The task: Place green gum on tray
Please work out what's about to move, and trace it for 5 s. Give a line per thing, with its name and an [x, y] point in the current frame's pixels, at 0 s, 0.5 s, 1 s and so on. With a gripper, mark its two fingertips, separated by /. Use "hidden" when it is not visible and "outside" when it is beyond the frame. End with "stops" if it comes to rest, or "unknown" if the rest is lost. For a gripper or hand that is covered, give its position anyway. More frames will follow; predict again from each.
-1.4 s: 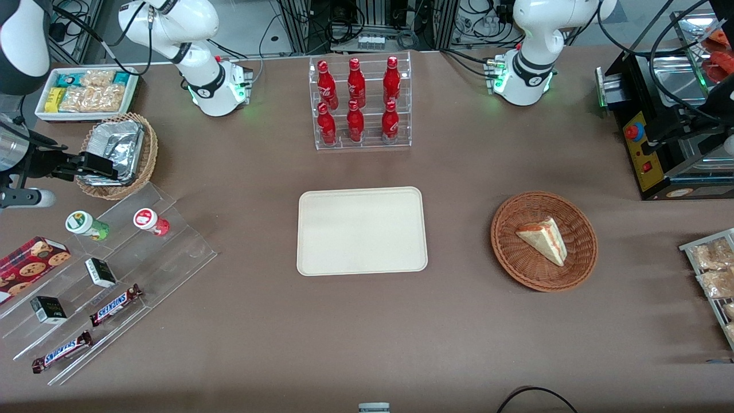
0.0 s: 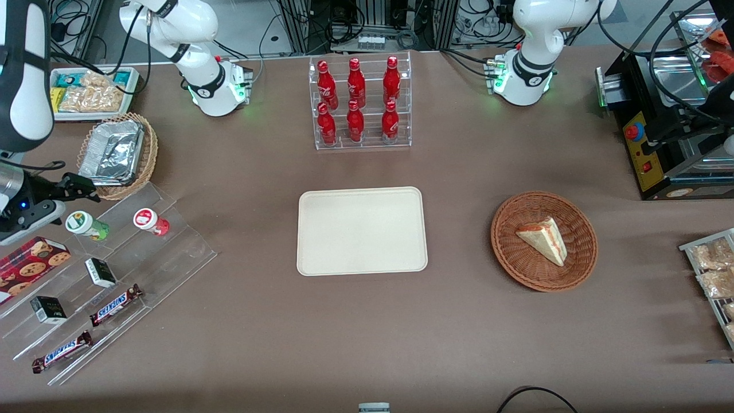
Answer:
green gum canister with white lid: [87, 225] [87, 225] [87, 225] [87, 225] [87, 225] [100, 218] [158, 214] [234, 204] hidden hidden hidden
gripper: [62, 220]/[98, 200] [56, 236]/[87, 210] [55, 239]/[84, 213] [65, 237]/[92, 212] [74, 232]/[91, 216] [84, 223]/[102, 208] [141, 216]/[161, 203] [230, 200]/[251, 194] [297, 199]/[318, 198] [346, 207]/[365, 209] [347, 219]/[366, 222]

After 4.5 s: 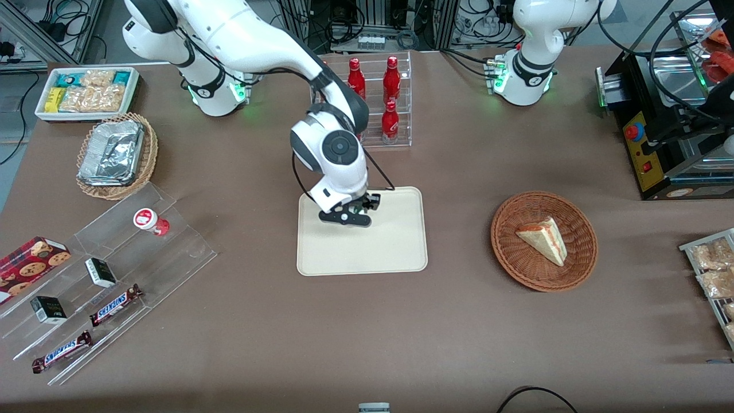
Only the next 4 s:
gripper: [347, 208]/[365, 210] [347, 220]/[366, 222] [348, 223]/[367, 226] [343, 223]/[372, 227] [340, 225]/[371, 227] [305, 221]/[339, 219] [248, 227]/[284, 220] [177, 228]/[214, 221] [117, 213]/[154, 211]

